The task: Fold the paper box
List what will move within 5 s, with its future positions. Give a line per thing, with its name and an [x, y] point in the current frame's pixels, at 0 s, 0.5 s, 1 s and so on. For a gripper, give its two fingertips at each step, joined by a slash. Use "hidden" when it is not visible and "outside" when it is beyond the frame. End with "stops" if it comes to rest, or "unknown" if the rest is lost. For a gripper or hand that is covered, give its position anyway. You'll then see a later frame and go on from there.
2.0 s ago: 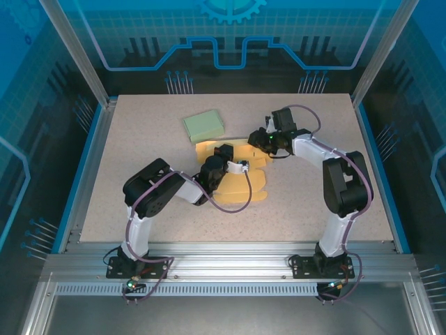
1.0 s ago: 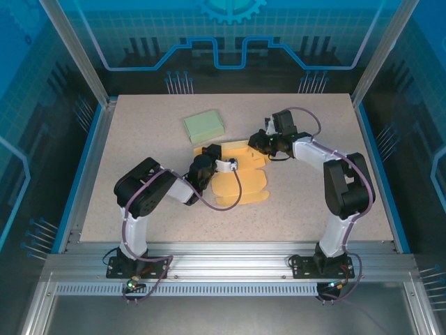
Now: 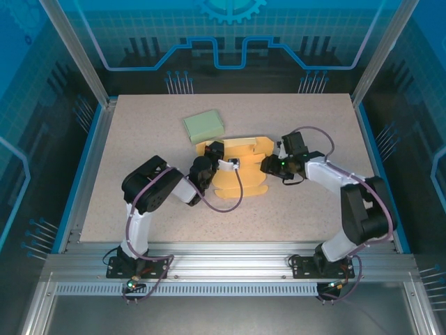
robot's right gripper: [263, 168]/[272, 171] [258, 157]/[267, 160] [256, 155]/[265, 157] [253, 153]/[259, 155] [247, 154]/[252, 156] [252, 156]/[260, 157] [287, 142]/[293, 144] [271, 138]/[277, 140] [266, 151]/[272, 152] [259, 150]/[267, 150] [255, 149]/[264, 149]

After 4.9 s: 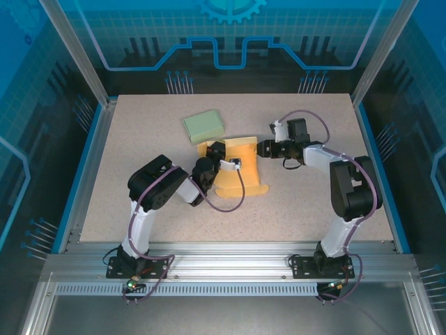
robot's right gripper: [256, 149]/[264, 149] [266, 160]/[280, 161] [264, 174]/[279, 175] [268, 172]/[283, 173] [287, 155]/[301, 158] [278, 150]/[291, 149] [271, 141]/[283, 139] [264, 149]/[276, 146] [259, 151]/[270, 148] [252, 151]/[262, 149] [255, 151]/[257, 150]

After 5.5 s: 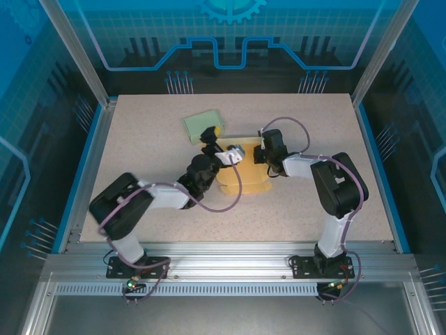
yellow paper box: [240, 164] [240, 167] [240, 167] [240, 168] [240, 169] [237, 171] stops
robot's left gripper: [219, 128]/[234, 146] [180, 138]/[206, 142] [182, 143]/[206, 142] [191, 144]/[214, 147] [194, 144]/[218, 148] [188, 148]/[211, 151] [174, 159]/[197, 157] [193, 178]/[212, 172] [206, 174]/[223, 167] [211, 168]/[226, 164] [218, 165]/[231, 162]
robot's right gripper: [258, 150]/[260, 150] [258, 154]/[260, 154] [260, 154]/[261, 154] [260, 154]/[261, 154] [259, 156]/[260, 156] [253, 157]/[255, 156] stops

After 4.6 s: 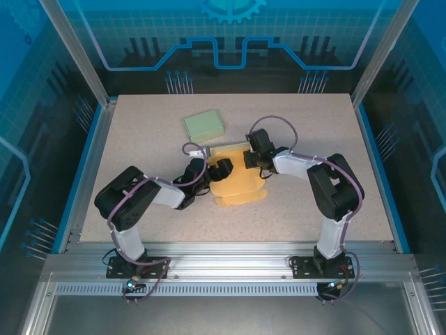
yellow paper box: [235, 172] [235, 172] [233, 172] [233, 172] [234, 173] [235, 173] [234, 173] [231, 172] [225, 174] [214, 180] [213, 181]
robot's left gripper: [215, 166]/[229, 162] [215, 168]/[228, 165] [185, 165]/[206, 163] [158, 164]/[177, 159] [181, 164]/[198, 162] [194, 164]/[209, 164] [204, 165]/[216, 167] [209, 157]/[213, 158] [205, 158]/[206, 159] [194, 157]/[195, 157] [192, 158]/[197, 157]
robot's right gripper: [250, 157]/[251, 157] [250, 157]/[251, 157] [248, 156]/[249, 156] [247, 156]/[249, 156] [247, 156]/[249, 156] [247, 156]/[249, 156] [247, 156]/[248, 156] [246, 157]/[248, 157] [243, 160]/[244, 159] [233, 166]/[234, 166] [233, 165]/[234, 165]

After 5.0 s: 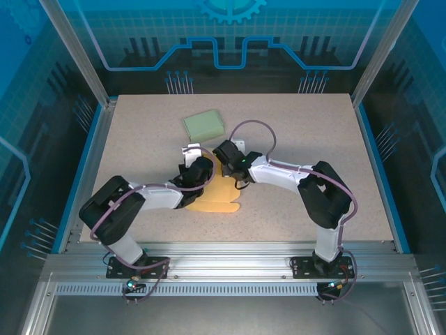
yellow paper box: [213, 181] [227, 183] [240, 185] [245, 182] [243, 178] [241, 176] [234, 176] [233, 177] [233, 177] [237, 176] [252, 172]
robot's left gripper: [192, 157]/[197, 157] [191, 159]/[210, 155] [170, 160]/[192, 154] [165, 160]/[187, 153] [163, 163]/[185, 156] [162, 162]/[184, 155] [162, 162]/[184, 155] [161, 163]/[182, 156] [184, 170]/[196, 169] [203, 189]/[211, 190] [230, 197]/[238, 199]
robot's right gripper: [233, 165]/[234, 165] [244, 174]/[245, 174] [251, 172]/[252, 172] [257, 171]/[258, 170] [254, 170]/[254, 169] [245, 167]/[245, 165] [232, 169]/[236, 158] [224, 155]/[232, 142] [263, 165]/[293, 158] [287, 184]/[315, 189] [290, 180]/[317, 187]

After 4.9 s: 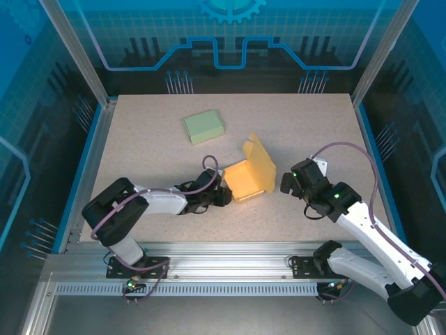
yellow paper box: [250, 172] [255, 170] [255, 170] [255, 170] [251, 169] [248, 169] [245, 168] [243, 166] [245, 162] [247, 156] [245, 152]
robot's left gripper: [221, 194]/[229, 196] [224, 171]/[236, 175] [235, 140]/[243, 152] [246, 142]/[250, 152] [249, 149]/[249, 149] [239, 152]/[239, 153] [229, 149]/[229, 149] [227, 148]/[227, 148] [226, 146]/[226, 146] [231, 139]/[231, 139] [228, 140]/[229, 140]
robot's right gripper: [289, 180]/[316, 187] [289, 182]/[315, 186] [280, 180]/[301, 182] [277, 180]/[298, 181] [276, 178]/[294, 179] [276, 170]/[293, 170] [264, 163]/[279, 160] [265, 165]/[276, 163] [267, 165]/[271, 164] [268, 152]/[272, 152] [262, 144]/[265, 144]

